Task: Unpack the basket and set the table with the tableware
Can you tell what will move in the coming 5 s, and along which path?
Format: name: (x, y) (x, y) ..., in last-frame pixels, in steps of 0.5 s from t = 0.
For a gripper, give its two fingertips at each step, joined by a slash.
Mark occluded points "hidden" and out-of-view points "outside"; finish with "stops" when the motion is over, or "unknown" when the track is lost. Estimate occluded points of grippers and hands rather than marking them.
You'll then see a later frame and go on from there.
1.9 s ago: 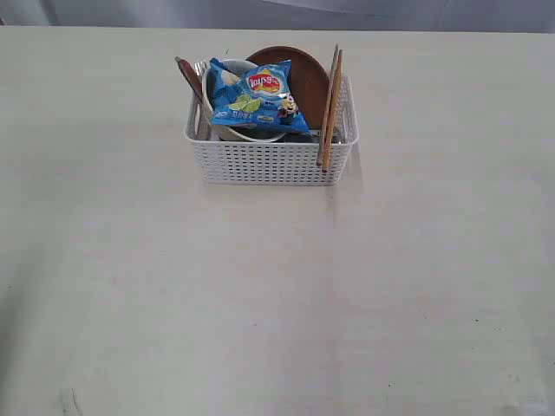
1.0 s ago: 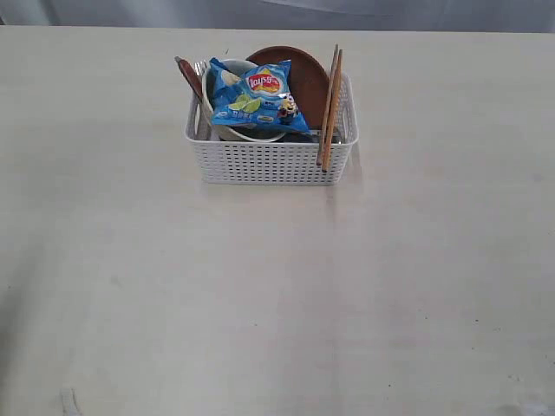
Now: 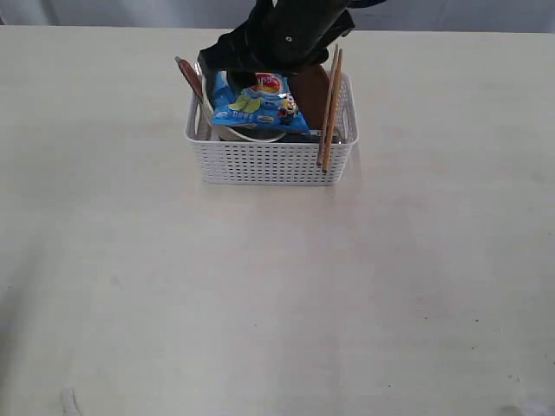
blue Lay's chip bag: (256, 98) (258, 101) (258, 94) hidden (539, 2) (544, 102) (544, 132) (543, 136) (543, 136) (543, 136) hidden
robot's right gripper: (234, 85)/(282, 71) (252, 98)/(284, 90) (255, 81)/(269, 77) outside outside outside (518, 91)/outside outside (313, 1)/outside (174, 117)/(219, 103) (207, 134)/(227, 125)

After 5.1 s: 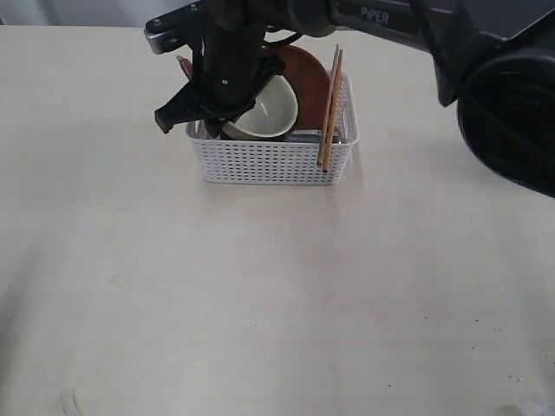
white ceramic bowl: (254, 101) (249, 69) (258, 27) (342, 121) (426, 215) (428, 262) (402, 264) (392, 260) stops
robot's right gripper: (212, 133)/(221, 128) (207, 92)/(211, 90) (210, 48)/(214, 45) (365, 50)/(370, 47) (436, 257)/(440, 254) (377, 300)/(381, 297) (360, 286)/(364, 283) (327, 298)/(369, 260) (280, 183)/(313, 157) (252, 38)/(282, 33) (267, 52)/(302, 28)

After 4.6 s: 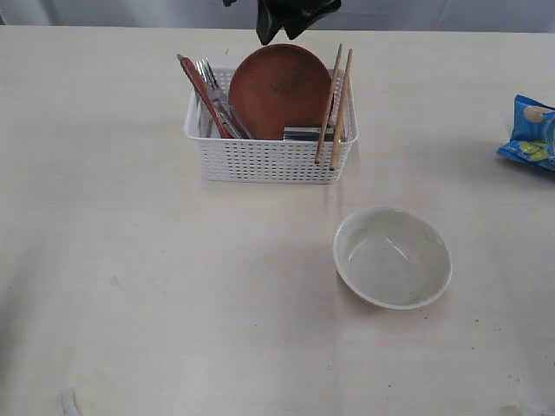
round brown plate: (281, 92) (281, 92) (281, 92) (276, 84) (270, 75) (319, 54) (404, 25) (469, 16) (451, 87) (427, 133) (414, 142)
steel table knife: (218, 105) (218, 105) (218, 105) (218, 104) (218, 103) (222, 102) (227, 102) stops
robot's right gripper: (258, 39)/(285, 34) (273, 57)/(306, 32) (281, 78)/(303, 49) (290, 76)/(298, 63) (280, 61)/(286, 51) (282, 21)/(288, 12) outside outside (485, 101)/(495, 105) (450, 123)/(460, 126) (447, 134)/(473, 141)

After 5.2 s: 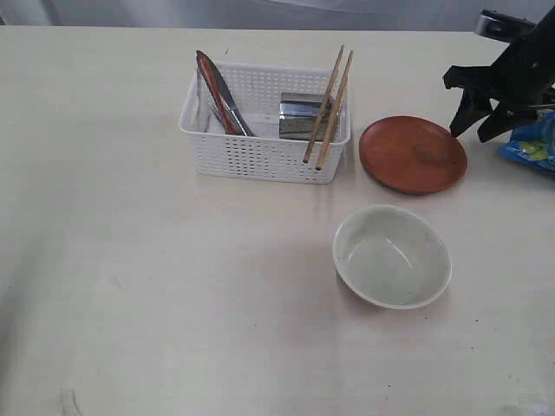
blue Lay's chip bag: (543, 136) (543, 136) (543, 136) (541, 140) (542, 140) (536, 112) (480, 92) (416, 130) (418, 144) stops
robot's right gripper: (448, 134)/(476, 141) (506, 61)/outside outside (533, 148)/outside (539, 163)/outside (553, 142)/outside (466, 93)/(467, 94) (432, 156)/(433, 156) (413, 152)/(441, 159) (407, 105)/(456, 117) (339, 1)/(390, 16)

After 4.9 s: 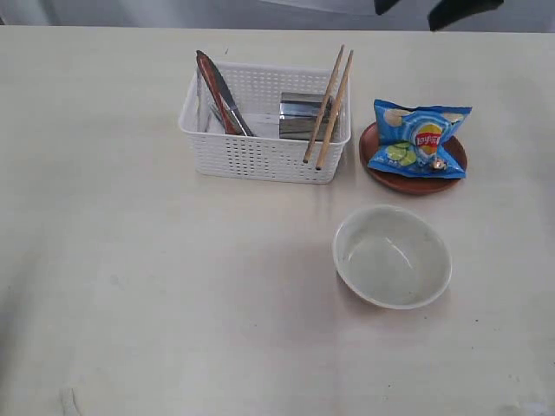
reddish-brown wooden spoon: (219, 102) (219, 102) (219, 102) (219, 102) (221, 105) (228, 93) (220, 78) (196, 121) (177, 221) (183, 257) (182, 261)
steel table knife: (231, 102) (231, 102) (231, 102) (231, 102) (226, 104) (237, 94) (233, 82) (212, 123) (186, 215) (185, 251) (186, 258)
robot's right gripper: (374, 10)/(423, 27) (208, 50)/(264, 47) (200, 88)/(225, 82) (198, 87)/(222, 79) (201, 104)/(223, 97) (210, 87)/(223, 82) outside (163, 61)/(179, 58) (135, 211)/(150, 203) (148, 233)/(161, 224) (134, 233)/(168, 213)

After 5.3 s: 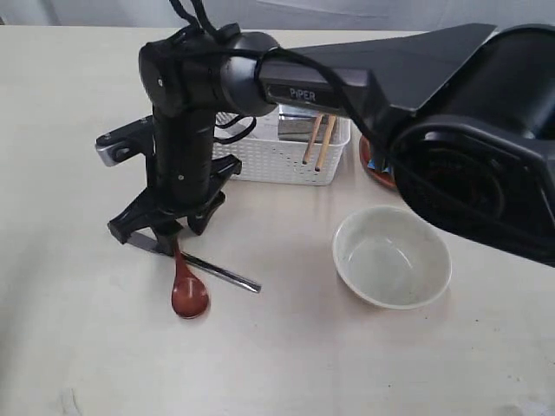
reddish-brown wooden spoon: (182, 263) (195, 244) (184, 223) (216, 153) (314, 166) (354, 200) (358, 217) (357, 231) (358, 239) stops
robot's right gripper: (159, 251)/(190, 231) (171, 241)/(176, 237) (150, 217)/(156, 214) (164, 140)/(170, 136) (298, 135)/(304, 131) (332, 188)/(336, 183) (336, 213)/(340, 208) (328, 219)/(345, 197) (298, 174)/(329, 140) (172, 246)/(208, 200) (161, 274)/(183, 238)

